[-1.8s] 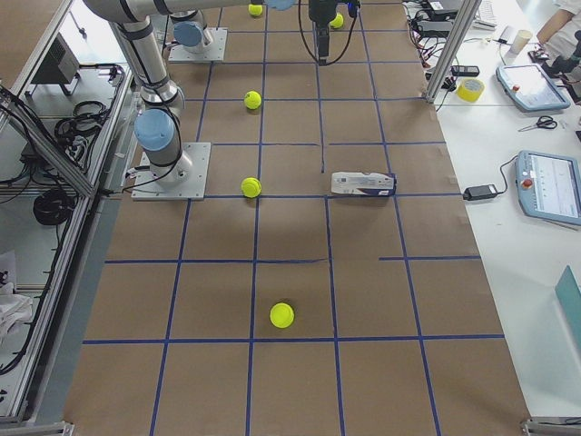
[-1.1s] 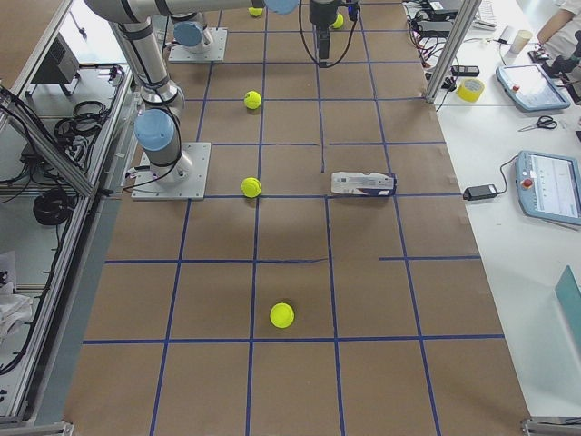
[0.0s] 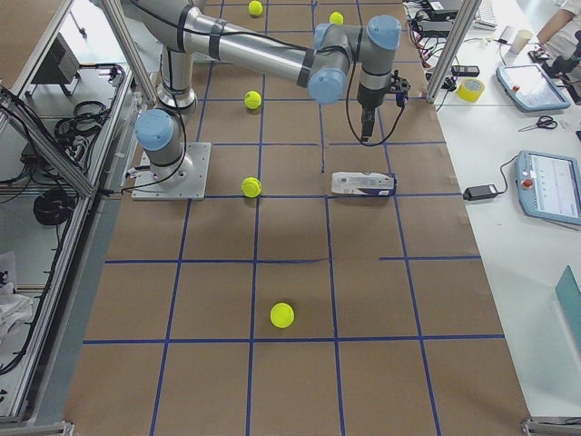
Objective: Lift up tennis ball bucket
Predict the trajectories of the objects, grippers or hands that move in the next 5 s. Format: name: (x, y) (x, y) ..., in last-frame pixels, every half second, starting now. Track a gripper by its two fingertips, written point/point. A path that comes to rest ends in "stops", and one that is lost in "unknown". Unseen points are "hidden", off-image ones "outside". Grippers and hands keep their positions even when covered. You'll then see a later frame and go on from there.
white tennis ball can: (363, 184) (363, 184) (363, 184) (363, 184) (363, 184) (363, 184) (363, 184) (364, 183) (365, 182) (365, 174) (359, 145)
robot's right gripper: (364, 120)/(364, 140) (372, 156)/(373, 176) (367, 172)/(368, 192) (365, 177)/(367, 197) (365, 178)/(366, 198) (365, 178)/(366, 198) (364, 179)/(365, 199) (364, 180)/(365, 199) (365, 182)/(366, 198) (368, 176)/(370, 192) (365, 146)/(370, 161)

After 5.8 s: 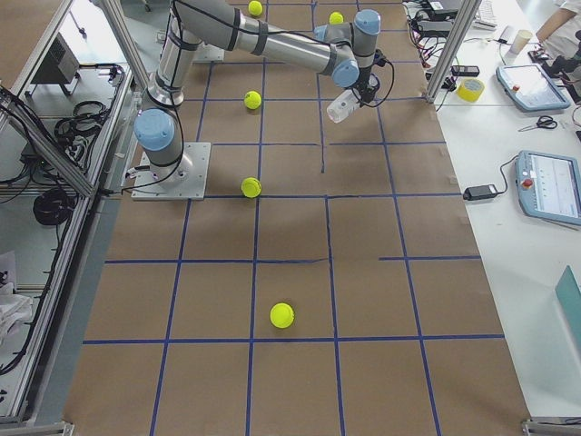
white tennis ball can: (350, 101) (343, 88) (335, 75) (328, 74) (322, 75) stops
robot's left gripper: outside outside outside outside outside outside outside outside outside outside (318, 14)/(321, 16)
robot's right gripper: (349, 100)/(361, 108) (338, 82)/(353, 86) (327, 72)/(342, 72) (317, 74)/(331, 71) (314, 79)/(328, 76) (311, 79)/(329, 76) (312, 74)/(332, 70) (314, 61)/(334, 56) (319, 52)/(341, 50) (324, 49)/(349, 50) (324, 50)/(348, 56)

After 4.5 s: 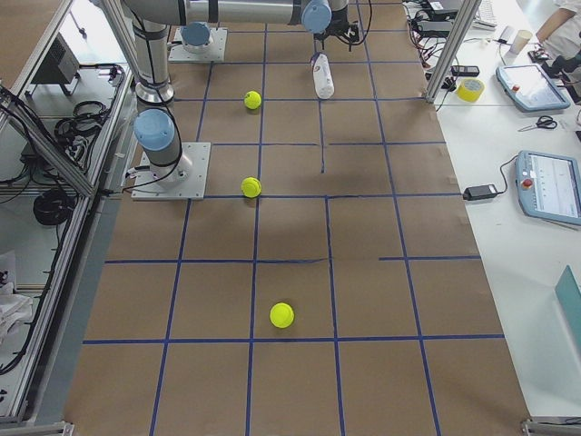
white tennis ball can: (321, 76) (321, 76) (321, 76) (321, 76) (321, 76) (321, 76) (323, 78) (329, 69) (338, 56) (342, 49) (342, 50)
robot's left gripper: outside (318, 14)/(322, 17) (324, 29)/(328, 29) (325, 45)/(328, 44) (317, 55)/(321, 54) (315, 62)/(318, 61) (316, 65)/(317, 65) (330, 52)/(331, 51) (338, 38)/(338, 38) (345, 28)/(345, 28) (342, 31)/(342, 31)
robot's right gripper: (325, 49)/(349, 51) (324, 49)/(348, 56) (322, 45)/(343, 56) (318, 45)/(332, 60) (314, 45)/(324, 61) (314, 45)/(319, 63) stops

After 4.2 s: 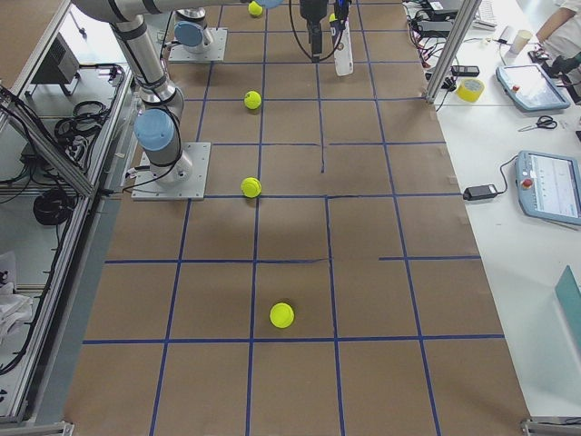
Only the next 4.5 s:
robot's left gripper: (342, 31)/(342, 31) (344, 27)/(344, 27) (341, 35)/(341, 35) (341, 40)/(341, 40) (342, 31)/(342, 41) (342, 8)/(342, 19) outside outside outside outside

